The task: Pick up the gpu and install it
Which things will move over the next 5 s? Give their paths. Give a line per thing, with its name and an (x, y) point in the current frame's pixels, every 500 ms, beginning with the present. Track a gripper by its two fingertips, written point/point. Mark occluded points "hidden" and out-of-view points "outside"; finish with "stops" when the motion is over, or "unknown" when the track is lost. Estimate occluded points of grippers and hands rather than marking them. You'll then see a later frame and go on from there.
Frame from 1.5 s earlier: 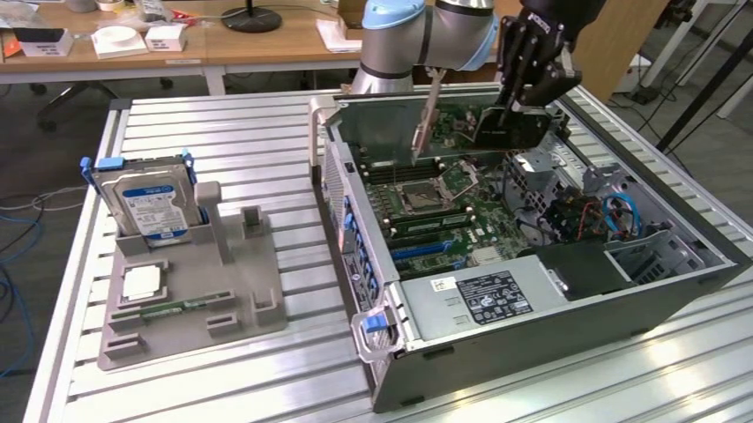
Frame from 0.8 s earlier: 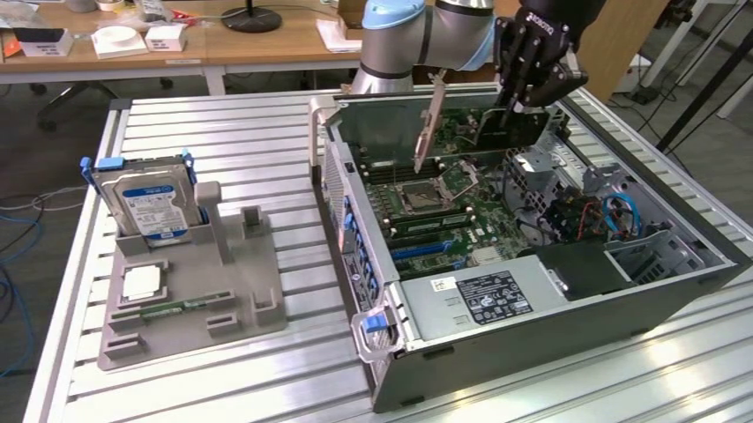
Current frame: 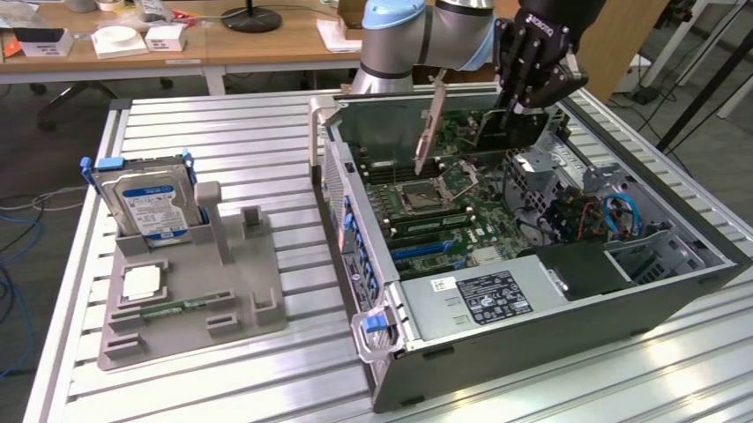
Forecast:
green graphics card with black heatsink: (484, 127) (483, 130) (483, 132) (482, 135) (481, 138) (481, 140) (480, 143) stops
gripper: (498, 120)/(505, 129) (498, 124)/(505, 132) (498, 128)/(505, 136) (497, 131)/(503, 139) (497, 131)/(503, 140) (497, 132)/(503, 141) (496, 136)/(501, 144) stops

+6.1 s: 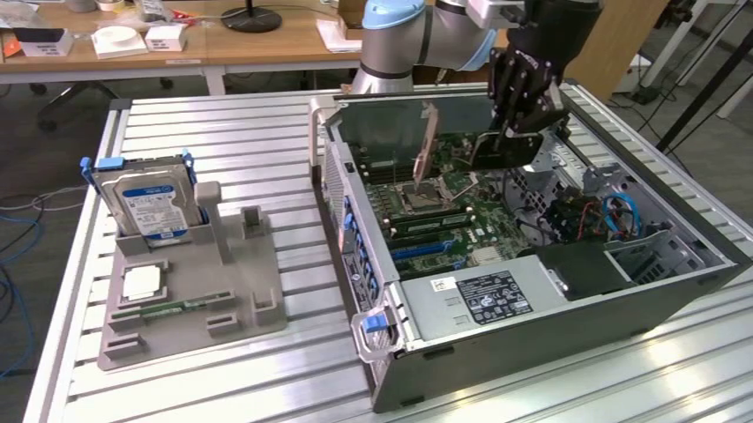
green graphics card with black heatsink: (478, 149) (477, 152) (476, 154) (475, 157) (474, 159) (472, 161) (472, 162) (471, 163) (470, 165) stops
gripper: (493, 142)/(499, 150) (493, 144)/(498, 152) (491, 147)/(497, 155) (490, 150)/(496, 158) (489, 152)/(495, 161) (488, 154)/(493, 163) (488, 154)/(493, 163) (487, 155)/(492, 164) (486, 157)/(491, 165) stops

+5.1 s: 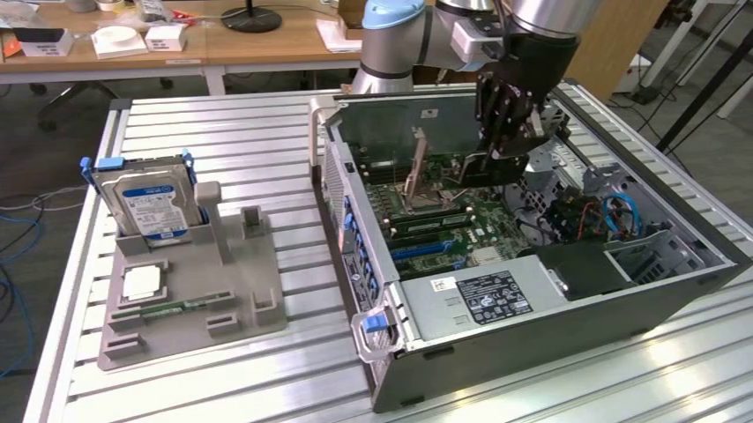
green graphics card with black heatsink: (466, 170) (464, 172) (463, 174) (461, 175) (461, 176) (461, 176) (460, 177) (460, 177) (458, 181) (454, 188) (451, 194)
gripper: (482, 161)/(487, 170) (479, 163)/(485, 172) (477, 165)/(482, 174) (475, 167)/(480, 175) (475, 168)/(480, 176) (475, 168)/(480, 176) (475, 168)/(480, 177) (475, 168)/(480, 177) (472, 172)/(477, 181) (470, 179)/(475, 187) (466, 185)/(470, 193)

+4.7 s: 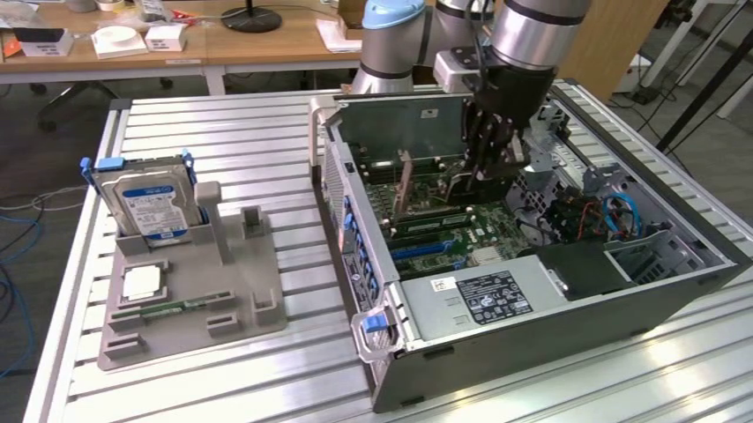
green graphics card with black heatsink: (453, 190) (450, 197) (447, 203) (444, 210) (441, 215) (439, 219) (437, 221) (434, 223) (432, 226) (430, 230) (428, 234)
gripper: (468, 181)/(472, 190) (464, 187)/(469, 196) (461, 192)/(465, 201) (456, 198)/(461, 207) (453, 204)/(458, 213) (450, 209)/(455, 217) (448, 212)/(453, 221) (443, 213)/(448, 222) (438, 217)/(443, 226) (435, 221)/(440, 230) (433, 223)/(438, 232)

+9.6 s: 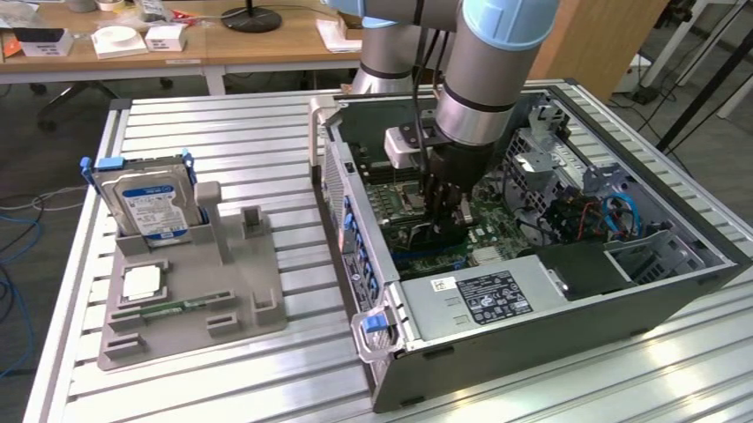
gripper: (428, 229)/(432, 238) (427, 230)/(432, 239) (426, 232)/(431, 241) (426, 232)/(430, 241) (426, 232)/(430, 241) (425, 229)/(432, 244) (423, 224)/(435, 248) (423, 223)/(435, 249) (425, 217)/(437, 243) (428, 207)/(441, 232) (429, 203)/(443, 229)

